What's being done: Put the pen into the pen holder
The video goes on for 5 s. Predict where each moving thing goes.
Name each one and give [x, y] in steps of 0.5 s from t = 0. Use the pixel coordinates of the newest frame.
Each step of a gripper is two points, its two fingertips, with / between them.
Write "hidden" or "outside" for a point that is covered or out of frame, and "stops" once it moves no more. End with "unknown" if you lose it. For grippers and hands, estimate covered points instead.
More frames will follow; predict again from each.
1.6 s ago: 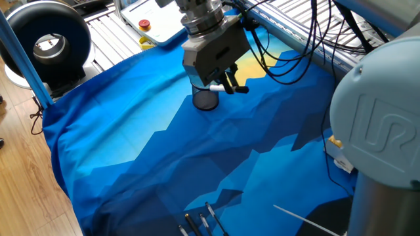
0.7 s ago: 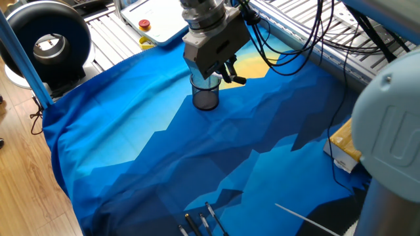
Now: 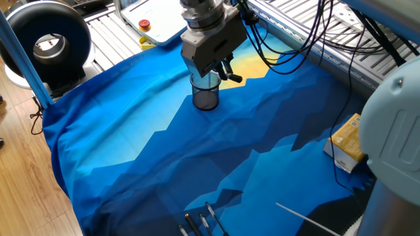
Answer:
white marker pen with black cap: [226, 75] [225, 75] [225, 74] [224, 74] [221, 75] [218, 76] [219, 67] [215, 65] [212, 65] [213, 68] [218, 69]
gripper: [229, 76]/[231, 74] [227, 75]/[229, 74] [227, 76]/[229, 74] [227, 76]/[229, 74] [223, 77]/[225, 75] [219, 77]/[221, 76] [220, 72]/[222, 71] [217, 59]/[219, 57] [212, 64]/[214, 63] [214, 70]/[216, 68] [218, 70]/[220, 69]

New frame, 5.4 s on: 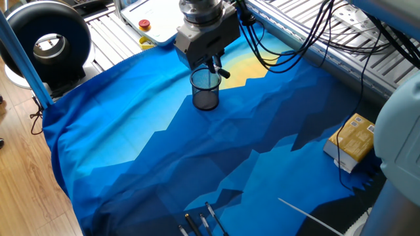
white marker pen with black cap: [217, 69] [214, 71] [213, 72] [219, 78] [224, 85] [224, 88] [224, 90] [225, 89] [226, 86] [225, 94] [225, 90]
gripper: [217, 69]/[219, 68] [214, 71]/[216, 70] [215, 74]/[217, 73] [221, 81]/[224, 80] [225, 87]/[227, 85] [225, 90]/[227, 88] [224, 91]/[226, 89] [226, 89]/[228, 88] [227, 87]/[231, 83] [224, 87]/[229, 82] [216, 89]/[227, 79]

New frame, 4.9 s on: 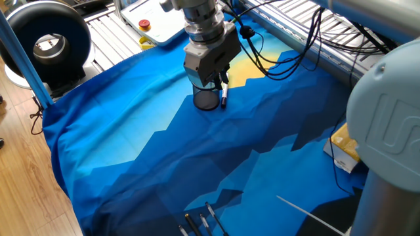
black mesh pen holder: [206, 90] [206, 90] [206, 90] [206, 90] [206, 90] [203, 90] [192, 92] [191, 92] [190, 93] stops
gripper: [222, 87]/[227, 82] [208, 86]/[220, 77] [222, 83]/[228, 78] [236, 76]/[238, 75] [229, 78]/[231, 77] [218, 81]/[220, 80] [212, 82]/[214, 80] [210, 79]/[212, 78] [206, 80]/[211, 77] [209, 83]/[215, 79] [209, 86]/[214, 82]

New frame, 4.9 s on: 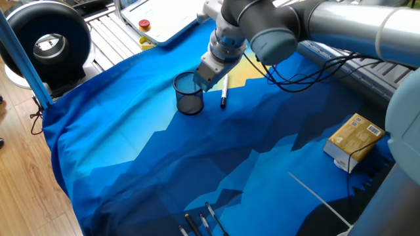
black mesh pen holder: [188, 94] [186, 94] [184, 95] [184, 95] [184, 95] [184, 95] [181, 95] stops
gripper: [210, 86]/[215, 82] [205, 89]/[215, 81] [208, 89]/[217, 81] [206, 90]/[216, 82] [209, 90]/[218, 82] [212, 92]/[224, 86] [204, 86]/[217, 83] [200, 87]/[214, 85] [202, 88]/[217, 88] [216, 86]/[230, 85] [215, 86]/[229, 84]

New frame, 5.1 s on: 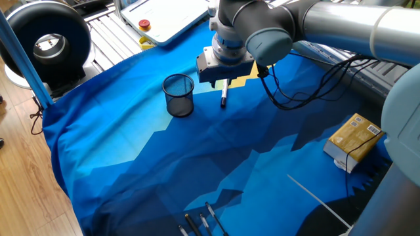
gripper: [215, 86]/[229, 84] [217, 87]/[231, 85] [221, 90]/[235, 87] [221, 90]/[235, 87] [219, 92]/[232, 89] [219, 94]/[232, 92] [221, 95]/[228, 94] [225, 97]/[232, 96] [230, 98]/[232, 98] stops

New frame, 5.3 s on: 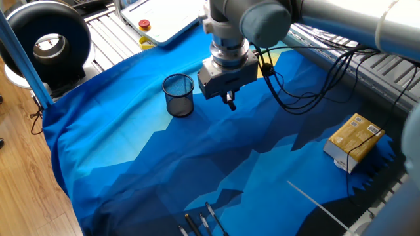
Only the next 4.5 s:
white marker pen with black cap: [228, 94] [224, 98] [222, 110] [219, 119] [220, 119] [219, 113] [216, 109] [214, 107] [217, 108] [219, 107]
gripper: [229, 101]/[232, 100] [226, 105]/[228, 104] [224, 114]/[227, 113] [221, 126]/[223, 125] [223, 126]/[226, 125] [221, 119]/[223, 118] [218, 113]/[220, 112] [216, 111]/[218, 110] [219, 111]/[221, 110] [222, 110]/[224, 109]

